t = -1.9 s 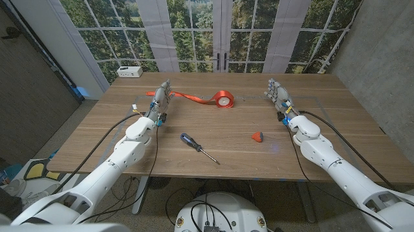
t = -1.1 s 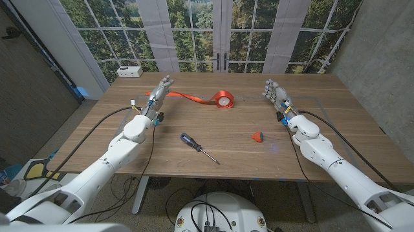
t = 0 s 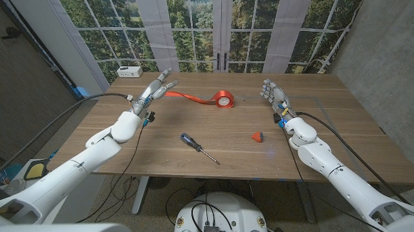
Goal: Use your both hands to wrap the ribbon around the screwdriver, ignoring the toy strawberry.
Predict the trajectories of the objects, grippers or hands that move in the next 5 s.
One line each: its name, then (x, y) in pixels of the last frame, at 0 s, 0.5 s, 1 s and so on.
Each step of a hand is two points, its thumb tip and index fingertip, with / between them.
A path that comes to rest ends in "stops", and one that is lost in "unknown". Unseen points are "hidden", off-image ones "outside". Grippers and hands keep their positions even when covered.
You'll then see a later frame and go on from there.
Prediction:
left robot hand: (178, 82)/(171, 69) (183, 86)/(177, 70) (186, 90)/(182, 71) (188, 95)/(187, 75) (189, 101)/(190, 81) (191, 108)/(193, 86) (191, 116)/(197, 95) (189, 124)/(198, 104) (186, 130)/(196, 113) (184, 135)/(196, 120) (185, 140)/(196, 126)

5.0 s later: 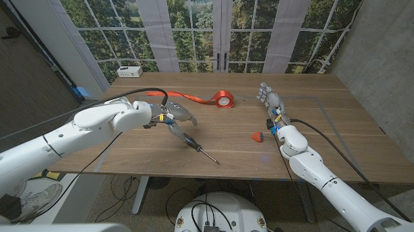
screwdriver with black and blue handle: (197, 147) (197, 147) (197, 147) (197, 147) (197, 147) (199, 147) (199, 141) (198, 135) (197, 129) (194, 121) (191, 117)
left robot hand: (185, 140)/(196, 126) (186, 142)/(197, 130) (186, 145)/(197, 135) (188, 147)/(199, 139) (188, 147)/(199, 139) (189, 146)/(197, 140) (187, 142)/(196, 136) (185, 137)/(194, 131) (184, 132)/(192, 126) (181, 126)/(188, 118) (180, 122)/(185, 114)
right robot hand: (257, 97)/(261, 84) (257, 97)/(261, 84) (257, 98)/(261, 84) (256, 98)/(261, 85) (256, 99)/(261, 86) (256, 100)/(261, 87) (256, 99)/(260, 86) (256, 98)/(260, 85) (256, 97)/(259, 84) (253, 95)/(253, 82) (250, 91)/(246, 80)

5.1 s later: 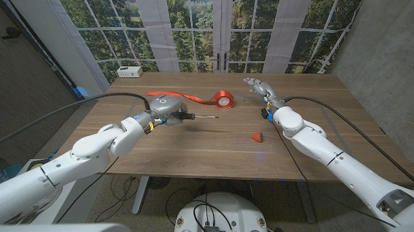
left robot hand: (180, 122)/(185, 113) (178, 121)/(183, 112) (175, 120)/(180, 111) (174, 121)/(179, 112) (174, 122)/(178, 113) (173, 123)/(178, 114) (173, 124)/(177, 115) (173, 125)/(177, 115) (173, 124)/(177, 115) stops
right robot hand: (250, 90)/(244, 79) (240, 82)/(235, 80) (232, 82)/(232, 79) (227, 86)/(228, 80) (223, 90)/(226, 83) (220, 93)/(224, 86) (218, 96)/(222, 89) (218, 98)/(221, 90) (220, 100)/(223, 92) (221, 100)/(226, 93) (221, 98)/(227, 92)

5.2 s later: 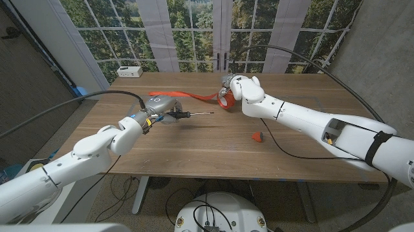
screwdriver with black and blue handle: (187, 115) (189, 113) (190, 111) (192, 107) (193, 102) (195, 100) (198, 98) (201, 93) (203, 88) (205, 84) (207, 82)
red ribbon spool: (225, 99) (223, 93) (220, 88) (219, 83) (219, 81) (220, 81) (222, 82) (227, 92) (233, 103) (238, 111) (241, 111)
left robot hand: (175, 121)/(180, 111) (177, 119)/(182, 110) (179, 117)/(183, 108) (180, 114)/(185, 106) (182, 110)/(186, 102) (186, 107)/(189, 99) (189, 104)/(192, 96) (192, 100)/(194, 92) (194, 95)/(196, 86) (196, 92)/(197, 82) (198, 90)/(198, 81)
right robot hand: (222, 97)/(228, 91) (219, 92)/(226, 86) (217, 86)/(224, 80) (216, 82)/(223, 76) (216, 79)/(224, 73) (217, 79)/(225, 73) (219, 82)/(226, 75) (224, 92)/(231, 85) (229, 102)/(236, 95) (234, 109)/(241, 103) (236, 109)/(244, 103)

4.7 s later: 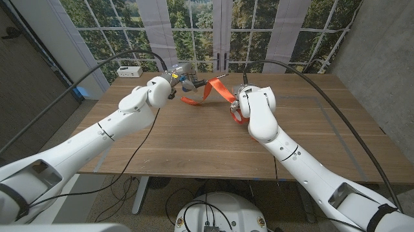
screwdriver with black and blue handle: (206, 82) (208, 82) (210, 84) (210, 90) (211, 95) (211, 100) (210, 104) (208, 101) (206, 96) (206, 91) (207, 87)
red ribbon spool: (239, 112) (241, 110) (242, 106) (240, 98) (239, 91) (236, 83) (232, 76) (230, 72) (230, 73) (232, 80) (233, 88)
left robot hand: (197, 90)/(197, 81) (199, 90)/(199, 81) (200, 93)/(202, 84) (200, 98)/(202, 89) (201, 104)/(203, 94) (201, 109)/(204, 99) (200, 112)/(203, 101) (198, 110)/(201, 100) (198, 105)/(199, 95) (199, 100)/(200, 91) (200, 96)/(201, 87)
right robot hand: (235, 110)/(243, 104) (237, 109)/(245, 102) (237, 104)/(245, 98) (236, 98)/(243, 91) (235, 91)/(241, 83) (234, 84)/(238, 75) (230, 78)/(232, 68) (229, 73)/(229, 63) (229, 74)/(229, 64) (229, 82)/(232, 72) (228, 89)/(234, 80)

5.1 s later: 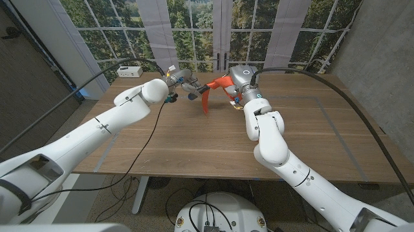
screwdriver with black and blue handle: (207, 87) (208, 83) (210, 84) (213, 87) (215, 90) (216, 94) (216, 98) (215, 101) (214, 103) (213, 101) (213, 99)
red ribbon spool: (233, 90) (235, 102) (241, 110) (243, 110) (244, 106) (244, 100) (242, 93) (239, 84) (237, 75) (233, 67) (230, 63)
left robot hand: (200, 95)/(201, 86) (201, 92)/(202, 82) (203, 93)/(204, 83) (205, 96)/(206, 87) (207, 100)/(208, 90) (207, 104)/(209, 94) (206, 107)/(209, 98) (205, 110)/(208, 100) (204, 113)/(207, 102) (204, 111)/(206, 101) (204, 109)/(206, 99)
right robot hand: (228, 91)/(234, 82) (230, 100)/(237, 95) (235, 108)/(243, 103) (238, 107)/(246, 102) (240, 103)/(247, 98) (239, 97)/(246, 92) (238, 90)/(243, 84) (236, 82)/(240, 75) (235, 75)/(237, 67) (231, 70)/(232, 60) (228, 67)/(230, 55)

